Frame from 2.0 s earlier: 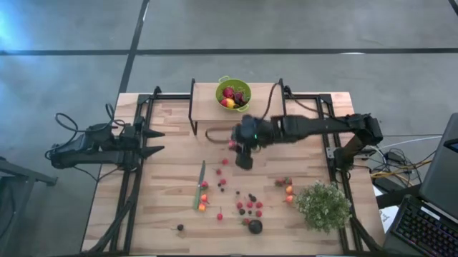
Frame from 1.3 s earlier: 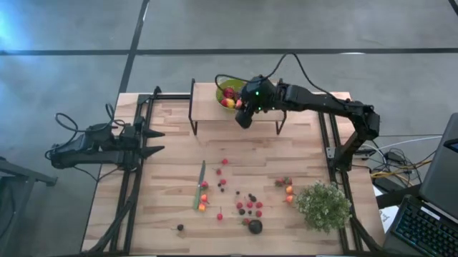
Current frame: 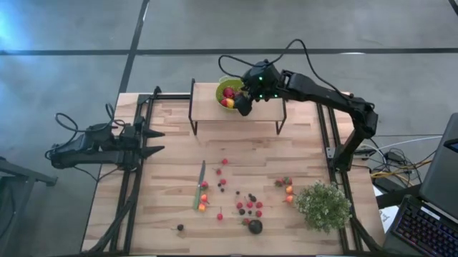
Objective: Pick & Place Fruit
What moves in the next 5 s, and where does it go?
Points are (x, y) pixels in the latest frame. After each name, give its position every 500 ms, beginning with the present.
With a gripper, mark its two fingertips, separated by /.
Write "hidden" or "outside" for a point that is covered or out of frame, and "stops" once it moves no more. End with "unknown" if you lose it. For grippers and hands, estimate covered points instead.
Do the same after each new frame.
robot's right gripper: (234, 99)/(241, 90) (243, 128)/(247, 118) (263, 161)/(267, 151) (276, 179)/(278, 166) (286, 185)/(282, 174) (277, 189)/(273, 181) (276, 190)/(273, 185) (276, 188)/(276, 187) (273, 189)/(273, 189) (260, 183)/(260, 183) (244, 169)/(244, 169)

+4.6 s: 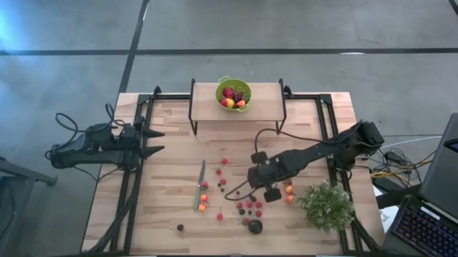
robot's right gripper: (256, 180)/(256, 180) (240, 161)/(240, 161) (234, 125)/(234, 125) (231, 100)/(231, 100) (234, 92)/(234, 92) (237, 90)/(237, 90) (237, 90)/(238, 88) (234, 90)/(238, 85) (258, 122)/(261, 116) (269, 148)/(271, 142) (274, 168)/(275, 160)

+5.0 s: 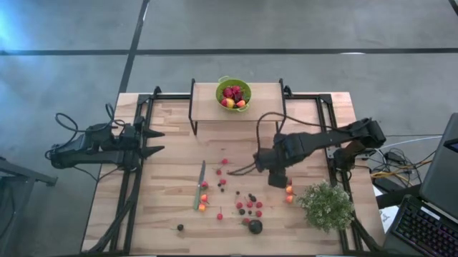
red strawberry: (287, 181) hidden hidden hidden hidden hidden hidden hidden hidden (235, 124) (233, 105)
yellow-red cherry: (289, 199) (289, 199) hidden hidden hidden (285, 207) (278, 205) stops
robot's right gripper: (274, 167)/(275, 159) (279, 179)/(280, 171) (281, 183)/(282, 174) (280, 183)/(281, 177) (281, 182)/(281, 181) (281, 181)/(281, 181) (276, 173)/(276, 173) (257, 173)/(257, 173) (239, 149)/(239, 149) (231, 124)/(231, 124) (227, 98)/(227, 98)

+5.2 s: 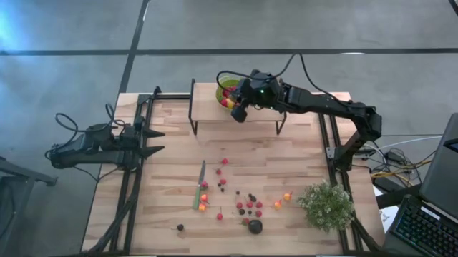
robot's right gripper: (230, 92)/(230, 92) (233, 88)/(233, 88) (234, 88)/(234, 88) (235, 88)/(235, 88) (235, 89)/(238, 86) (246, 118)/(248, 113) (251, 151)/(252, 148) (267, 176)/(268, 174) (270, 194)/(270, 189) (271, 203)/(269, 193) (279, 209)/(278, 196)

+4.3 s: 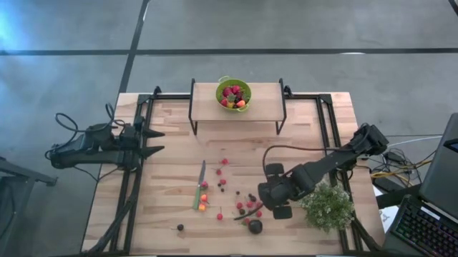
yellow-red cherry: hidden hidden hidden hidden hidden hidden hidden hidden hidden (230, 107) (238, 94)
robot's right gripper: (269, 198)/(268, 190) (277, 208)/(275, 196) (278, 211)/(276, 197) (277, 211)/(276, 199) (276, 211)/(275, 202) (277, 211)/(276, 206) (271, 216)/(270, 211) (250, 209)/(247, 204) (228, 161)/(226, 156) (230, 105)/(231, 101) (237, 97)/(239, 93)

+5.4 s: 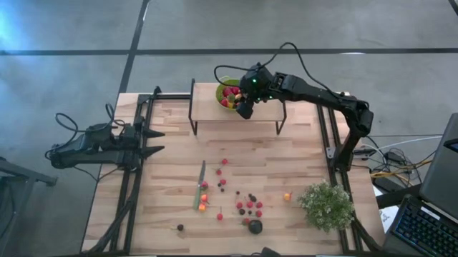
robot's right gripper: (237, 99)/(241, 93) (238, 98)/(244, 89) (251, 127)/(254, 118) (267, 164)/(269, 156) (278, 186)/(279, 178) (282, 199)/(283, 187) (283, 207)/(284, 193) (288, 204)/(289, 192) (286, 205)/(287, 194) (287, 203)/(288, 193) (286, 200)/(287, 195)

